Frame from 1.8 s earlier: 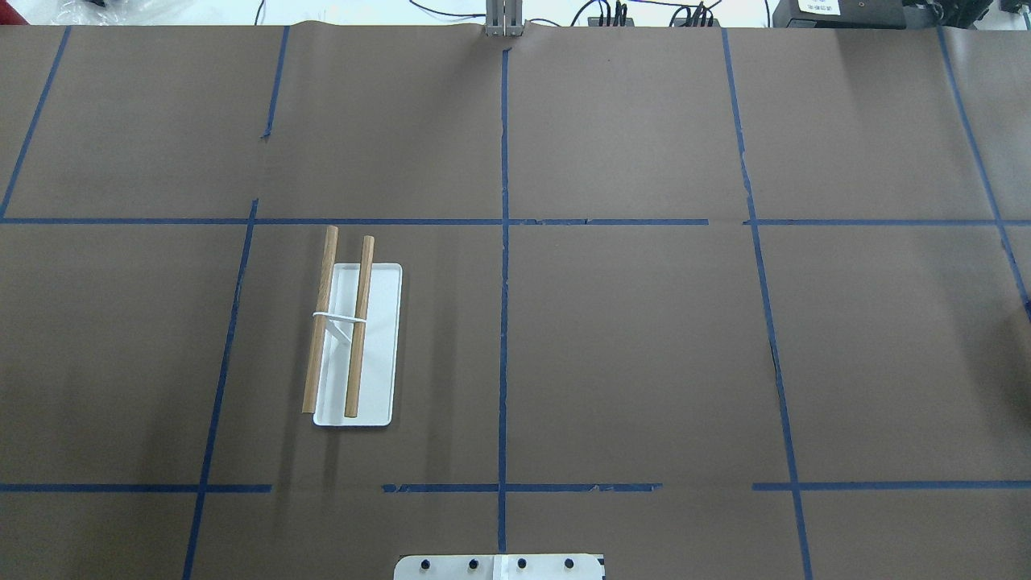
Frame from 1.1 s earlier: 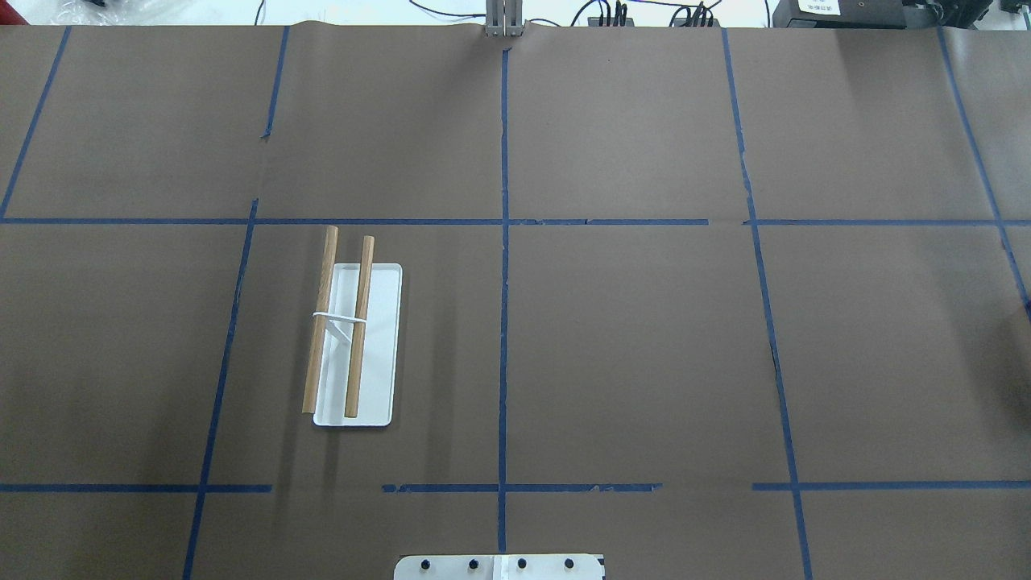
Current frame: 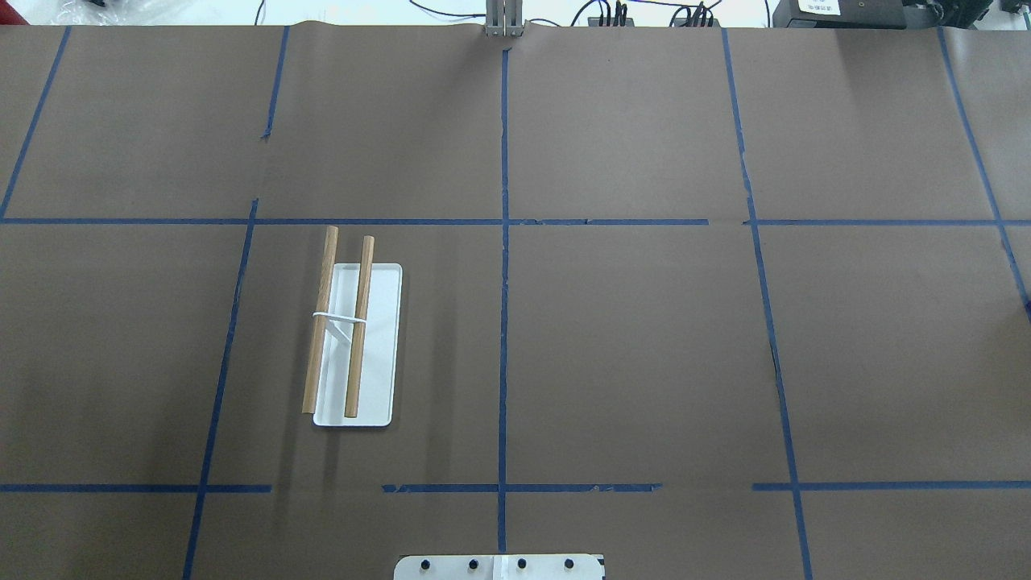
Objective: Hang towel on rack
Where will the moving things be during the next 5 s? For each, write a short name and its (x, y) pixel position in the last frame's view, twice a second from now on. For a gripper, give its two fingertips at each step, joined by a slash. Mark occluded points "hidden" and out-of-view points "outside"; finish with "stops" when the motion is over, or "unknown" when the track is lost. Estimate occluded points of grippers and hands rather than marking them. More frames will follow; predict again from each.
purple towel: hidden hidden hidden hidden hidden (958, 51) (791, 43) (655, 80) (539, 135) (491, 175) (476, 197)
robot's left gripper: outside outside outside outside outside outside (9, 50)/(58, 44) (151, 37)/outside (267, 49)/outside (343, 53)/(385, 16) (392, 98)/(438, 81)
robot's right gripper: outside outside outside outside outside (978, 50)/(983, 49) (798, 37)/(803, 37) (631, 96)/(637, 96) (520, 168)/(526, 167) (506, 201)/(512, 198) (486, 227)/(492, 225)

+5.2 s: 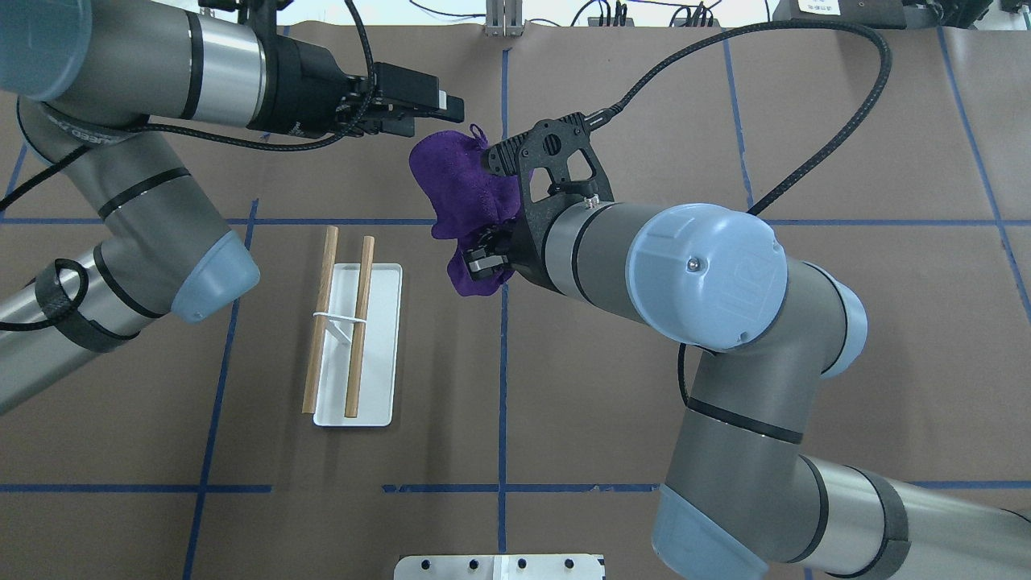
purple towel: (469, 206) (471, 211) (477, 211) (475, 214) (471, 223) (469, 223) (450, 241) (426, 265) (398, 286) (363, 301) (342, 306)
robot's left gripper: (415, 124)/(460, 111) (441, 154)/(482, 145) (463, 156)/(466, 156) (465, 164)/(467, 163) (465, 167)/(467, 167) (466, 166)/(467, 166) (470, 207)/(472, 207) (445, 222)/(446, 222) (381, 245)/(383, 245) (324, 271)/(326, 271) (284, 280)/(286, 280)
robot's right gripper: (484, 230)/(490, 227) (483, 230)/(489, 227) (485, 231)/(491, 228) (476, 240)/(506, 226) (495, 260)/(564, 226) (600, 252)/(664, 222) (723, 210)/(784, 185) (841, 179)/(909, 153) (958, 165)/(1029, 138) (985, 178)/outside (988, 183)/outside

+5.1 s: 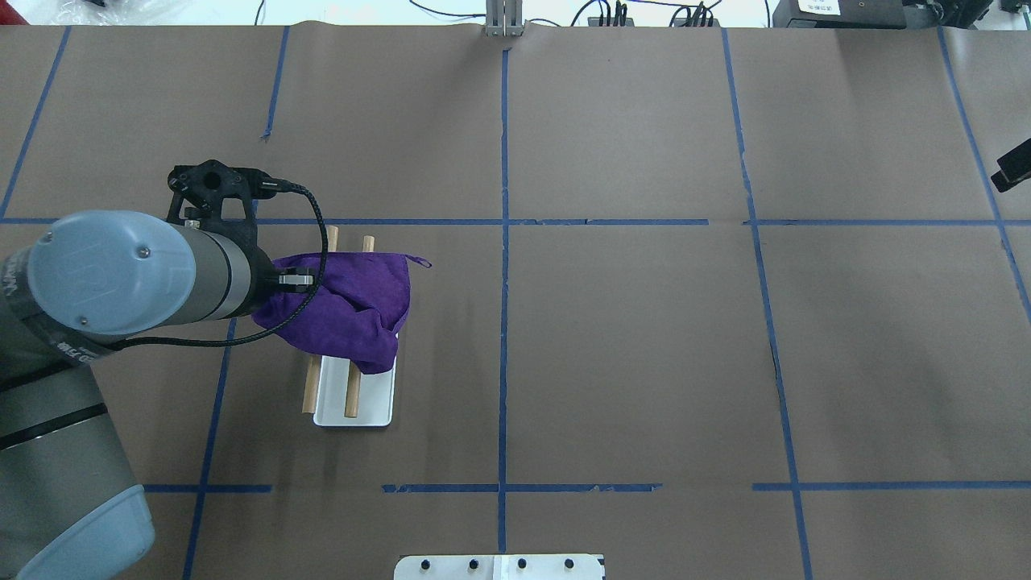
robot's left gripper: (281, 280)/(283, 280) (273, 281)/(278, 281) (226, 249)/(276, 259) (166, 209)/(241, 225) (34, 139)/(109, 167) outside outside outside outside outside outside
robot's right gripper: (988, 183)/outside (986, 184)/outside (985, 180)/outside (991, 190)/outside outside outside outside outside outside outside outside

